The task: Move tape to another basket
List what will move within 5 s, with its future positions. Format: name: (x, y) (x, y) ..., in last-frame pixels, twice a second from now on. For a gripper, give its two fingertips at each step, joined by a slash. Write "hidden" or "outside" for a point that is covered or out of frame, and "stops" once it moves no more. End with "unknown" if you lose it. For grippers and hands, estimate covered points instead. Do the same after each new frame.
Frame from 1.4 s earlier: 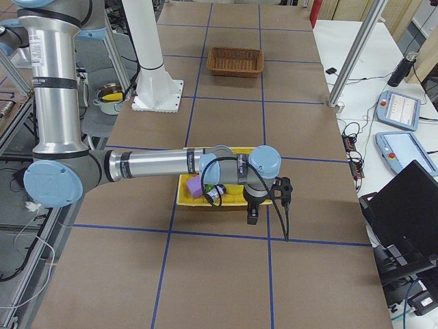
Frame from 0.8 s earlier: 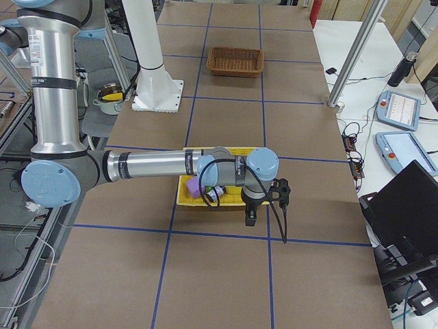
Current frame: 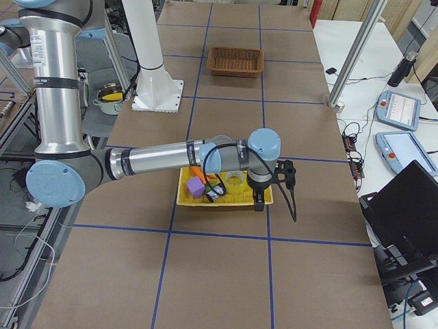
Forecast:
yellow tape roll: (235, 182) (235, 182) (235, 182) (235, 182) (235, 182) (235, 182) (237, 170) (242, 144) (248, 117) hidden hidden
robot's left gripper: outside/(247, 0) outside/(246, 4) outside/(249, 3) outside/(249, 4) outside/(249, 4) outside/(249, 4) outside/(249, 4) outside/(250, 4) (261, 0)/(260, 6) (266, 10)/(268, 13) (258, 30)/(263, 26)
robot's right gripper: (256, 182)/(258, 205) (257, 157)/(264, 178) (245, 160)/(252, 178) (235, 171)/(243, 187) (231, 177)/(240, 194) (232, 180)/(240, 196) (234, 182)/(237, 187) (237, 165)/(239, 169) (252, 123)/(254, 128) (252, 90)/(252, 94) (236, 63)/(236, 67)

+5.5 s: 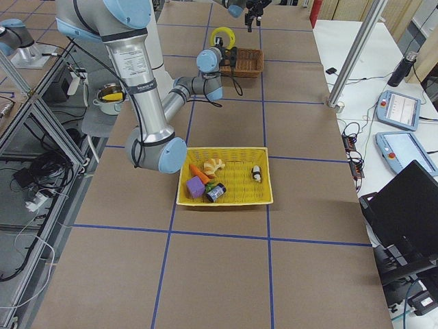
yellow tape roll: (222, 38) (219, 37) (216, 35) (216, 31) stops
robot's left gripper: (248, 34)/(256, 28) (241, 31)/(249, 20) (237, 26)/(243, 11) (230, 28)/(236, 13) (224, 26)/(230, 10) (218, 25)/(226, 10) (215, 29)/(222, 14) (213, 30)/(220, 18) (214, 29)/(219, 20) stops
robot's right gripper: (222, 48)/(222, 52) (216, 46)/(216, 50) (214, 44)/(214, 48) (213, 40)/(213, 44) (216, 38)/(216, 42) (216, 38)/(216, 43) (214, 39)/(214, 43) (214, 39)/(214, 43) (213, 39)/(213, 43) (213, 37)/(213, 42) (213, 35)/(212, 48)

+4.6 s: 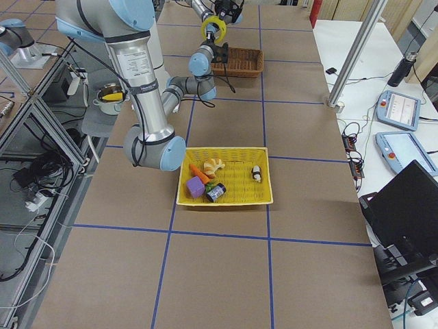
yellow tape roll: (214, 29) (213, 30) (213, 31) (223, 30) (235, 29) (245, 33) (247, 40) (240, 51) (238, 55) (236, 60) (233, 64)
robot's left gripper: (214, 28)/(218, 21) (215, 26)/(217, 22) (214, 27)/(216, 24) (224, 25)/(226, 22) (241, 27)/(242, 25) (247, 33)/(247, 32) (247, 46)/(247, 46) (238, 54)/(237, 55) (233, 58)/(232, 62) (234, 40)/(231, 49) (248, 19)/(244, 28)
robot's right gripper: (213, 37)/(213, 42) (212, 34)/(212, 50) (213, 37)/(212, 55) (230, 52)/(231, 70) (262, 78)/(267, 97) (276, 107)/(284, 123) (273, 131)/(283, 146) (263, 139)/(272, 156) (258, 142)/(265, 160) (256, 149)/(262, 168) (260, 159)/(266, 177)

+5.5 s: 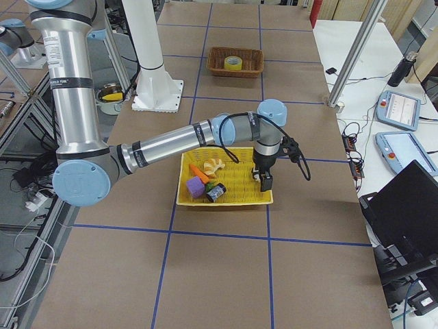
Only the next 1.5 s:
robot's left gripper: outside/(259, 6) outside/(255, 2) outside/(247, 4) outside/(244, 4)
robot's right gripper: (259, 168)/(264, 187) (243, 189)/(246, 211) (234, 196)/(236, 219) (234, 202)/(235, 226)

